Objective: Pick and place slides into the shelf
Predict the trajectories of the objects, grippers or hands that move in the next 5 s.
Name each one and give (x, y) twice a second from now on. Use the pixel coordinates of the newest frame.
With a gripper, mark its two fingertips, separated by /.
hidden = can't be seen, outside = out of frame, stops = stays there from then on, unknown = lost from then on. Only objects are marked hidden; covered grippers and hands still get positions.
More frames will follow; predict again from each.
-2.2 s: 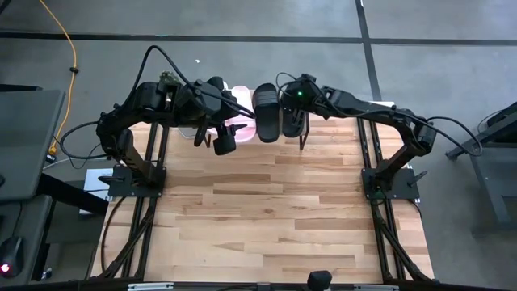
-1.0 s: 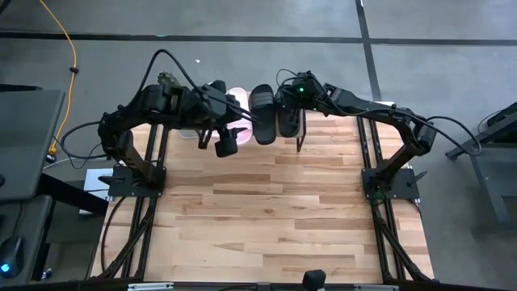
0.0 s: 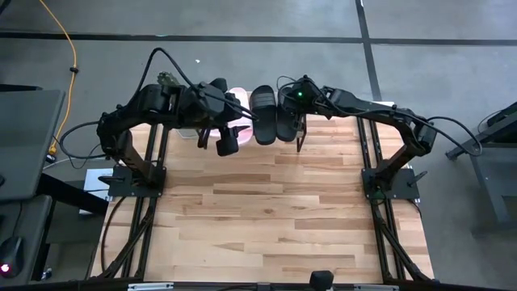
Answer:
robot's left gripper: (245, 111)/(248, 126) (245, 111)/(248, 126) (245, 111)/(248, 126) (245, 111)/(248, 126) (245, 111)/(248, 126) (236, 107)/(239, 122) (212, 93)/(215, 109) (199, 84)/(202, 101) (164, 91)/(164, 93) (146, 89)/(146, 89) (128, 85)/(128, 85)
robot's right gripper: (290, 106)/(290, 106) (290, 109)/(291, 108) (290, 113)/(292, 106) (292, 114)/(293, 106) (294, 115)/(295, 108) (299, 115)/(301, 107) (321, 114)/(322, 105) (344, 112)/(344, 103) (351, 108)/(351, 108) (356, 101)/(356, 101) (390, 102)/(390, 102)

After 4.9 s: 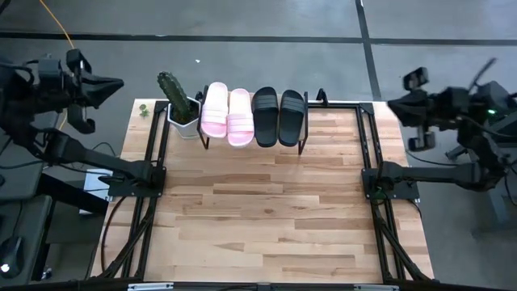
robot's left gripper: (129, 83)/(129, 83) (133, 98)/(133, 98) (146, 114)/(146, 114) (146, 122)/(146, 122) (159, 132)/(159, 132) (174, 140)/(174, 140) (189, 148)/(189, 148) (200, 155)/(200, 155) (201, 157)/(201, 157) (204, 161)/(204, 161) (204, 161)/(204, 161)
robot's right gripper: (380, 101)/(380, 101) (395, 113)/(395, 113) (391, 127)/(391, 127) (377, 133)/(377, 133) (366, 136)/(366, 136) (360, 137)/(360, 137) (353, 135)/(353, 135) (353, 135)/(353, 135) (351, 136)/(351, 136) (338, 140)/(338, 140) (330, 141)/(330, 141)

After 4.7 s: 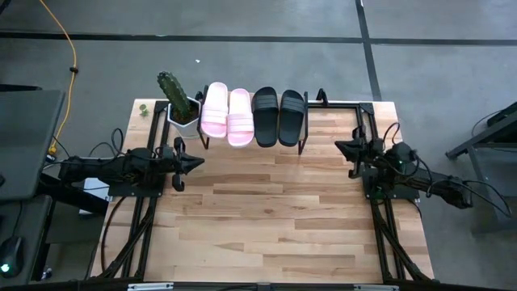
robot's left gripper: (204, 161)/(204, 161) (204, 161)/(204, 161) (204, 161)/(204, 161) (204, 162)/(204, 162) (204, 166)/(204, 166) (204, 173)/(204, 173) stops
robot's right gripper: (335, 142)/(335, 142) (329, 141)/(329, 141) (324, 152)/(324, 152) (323, 160)/(323, 160) stops

